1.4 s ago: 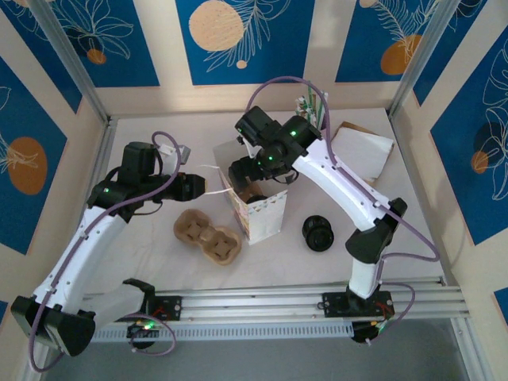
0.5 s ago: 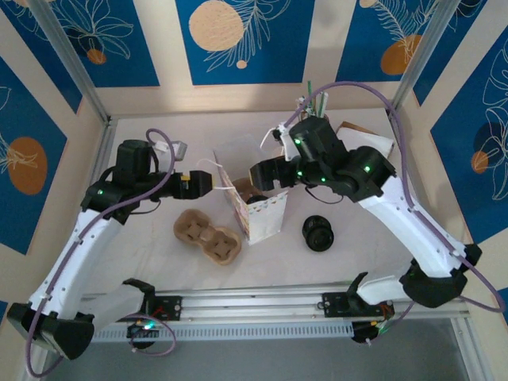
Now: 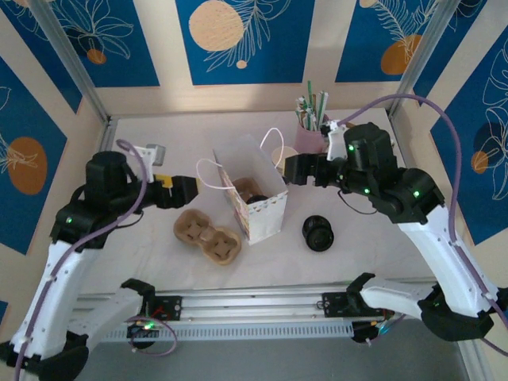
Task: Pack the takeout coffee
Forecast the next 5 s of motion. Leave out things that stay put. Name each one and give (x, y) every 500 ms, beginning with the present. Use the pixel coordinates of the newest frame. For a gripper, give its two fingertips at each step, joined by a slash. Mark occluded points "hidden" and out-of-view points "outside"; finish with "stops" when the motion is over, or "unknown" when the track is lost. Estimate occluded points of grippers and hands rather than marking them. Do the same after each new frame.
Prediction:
green wrapped straw: (311, 110) (311, 110) (311, 110) (311, 110) (311, 110) (311, 110) (312, 110) (313, 110) (313, 103) (314, 94) (313, 93)
robot's left gripper: (175, 179)/(199, 182) (149, 188)/(178, 186) (153, 182)/(178, 172) (168, 166)/(187, 155) (186, 134)/(201, 123) (201, 134)/(216, 125) (201, 134)/(216, 125) (201, 134)/(216, 125) (200, 136)/(215, 127) (188, 124)/(206, 116) (171, 122)/(192, 115)
robot's right gripper: (287, 163)/(314, 160) (317, 148)/(337, 153) (316, 120)/(327, 125) (305, 77)/(316, 80) (310, 79)/(319, 81) (303, 84)/(309, 86) (305, 83)/(307, 83) (306, 83)/(306, 83) (306, 65)/(306, 65) (313, 41)/(314, 41) (316, 31)/(316, 31)

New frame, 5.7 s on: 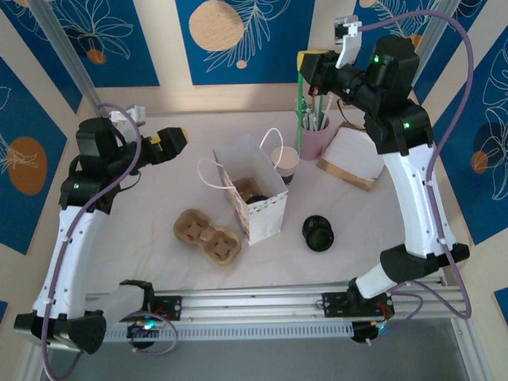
green wrapped straw: (299, 109) (275, 132) (248, 152) (242, 154) (236, 156) (230, 159) (233, 167) (235, 176) (237, 185) hidden hidden
robot's left gripper: (165, 139)/(186, 133) (158, 158)/(180, 154) (150, 174)/(173, 171) (152, 177)/(176, 172) (161, 173)/(182, 168) (164, 171)/(184, 166) (167, 171)/(186, 165) (169, 171)/(188, 165) (170, 171)/(188, 164) (163, 175)/(180, 170) (158, 200)/(174, 194)
robot's right gripper: (299, 55)/(300, 55) (269, 79)/(269, 78) (233, 100)/(233, 100) (219, 106)/(219, 106) (216, 120)/(217, 119) (221, 113)/(221, 113) (223, 134)/(224, 134) (223, 149)/(228, 147) (225, 148)/(239, 142) (233, 159)/(257, 145) (277, 180)/(300, 168)

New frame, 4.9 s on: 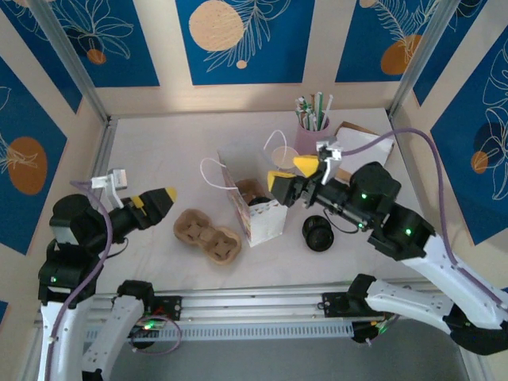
robot's left gripper: (158, 193)/(174, 188) (159, 215)/(176, 207) (167, 182)/(186, 170) (177, 138)/(197, 128) (213, 117)/(229, 110) (250, 117)/(261, 115) (267, 128)/(276, 129) (273, 129)/(281, 131) stops
robot's right gripper: (269, 174)/(293, 160) (289, 193)/(315, 187) (302, 163)/(328, 168) (319, 135)/(344, 148) (326, 129)/(351, 142) (340, 138)/(353, 145) (341, 150)/(351, 154) (336, 156)/(347, 160) (335, 161)/(345, 165) (340, 161)/(340, 161) (340, 154)/(341, 154)

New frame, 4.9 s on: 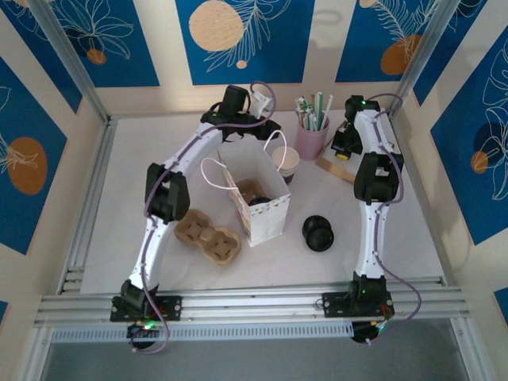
white paper napkin: (357, 154) (356, 152) (355, 153) (355, 152) (355, 150) (354, 148) (352, 141) (346, 126) (332, 102) (301, 110) (259, 137)
robot's left gripper: (276, 128)/(283, 132) (276, 126)/(283, 130) (275, 128)/(282, 132) (274, 132)/(281, 135) (270, 119)/(278, 123) (262, 109)/(273, 114) (254, 98)/(271, 104) (245, 100)/(266, 106) (225, 97)/(248, 103) (195, 124)/(220, 131) (180, 132)/(207, 139)
robot's right gripper: (340, 158)/(340, 158) (341, 147)/(341, 147) (336, 148)/(340, 150) (337, 151)/(337, 151) (340, 142)/(340, 143) (341, 141)/(341, 141) (343, 135)/(344, 135) (347, 126)/(347, 126) (339, 109)/(339, 109) (310, 111)/(311, 111) (275, 140)/(275, 139)

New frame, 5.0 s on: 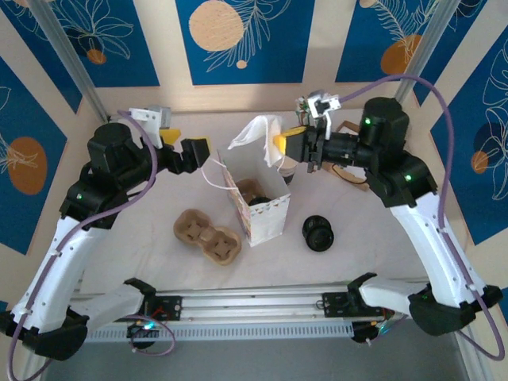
white paper napkin: (259, 137) (240, 150) (244, 152) (242, 157) (247, 161) stops
robot's left gripper: (180, 132)/(207, 139) (201, 136)/(220, 141) (225, 147)/(241, 154) (231, 152)/(246, 158) (233, 153)/(249, 158) (226, 156)/(243, 160) (222, 152)/(240, 156) (219, 150)/(237, 155) (206, 155)/(227, 159) (210, 164)/(221, 165) (211, 171)/(212, 171)
robot's right gripper: (275, 139)/(276, 139) (254, 150)/(254, 150) (246, 148)/(246, 148) (243, 155)/(243, 155) (247, 156)/(247, 156) (245, 165)/(245, 165) (245, 166)/(245, 165) (248, 163)/(248, 163) (248, 162)/(248, 162) (247, 164)/(247, 164) (252, 161)/(252, 161)

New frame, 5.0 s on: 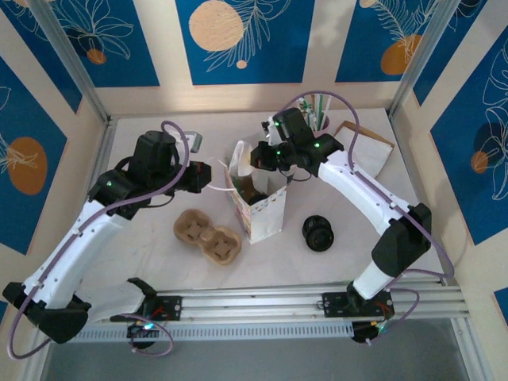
white paper napkin: (246, 164) (245, 164) (251, 176) (253, 187) stops
robot's left gripper: (211, 172)/(211, 172) (211, 173)/(212, 173) (213, 173)/(214, 173) (213, 173)/(215, 173) (209, 170)/(224, 171) (183, 159)/(210, 162) (144, 175)/(172, 173) (167, 198)/(188, 195) (197, 196)/(213, 192) (212, 191)/(226, 186) (212, 184)/(227, 179)
robot's right gripper: (252, 161)/(252, 161) (249, 161)/(250, 161) (244, 159)/(253, 161) (245, 153)/(259, 155) (246, 146)/(263, 147) (293, 137)/(309, 140) (336, 141)/(348, 151) (332, 174)/(339, 184) (303, 188)/(309, 193) (281, 199)/(288, 202) (279, 206)/(287, 209)

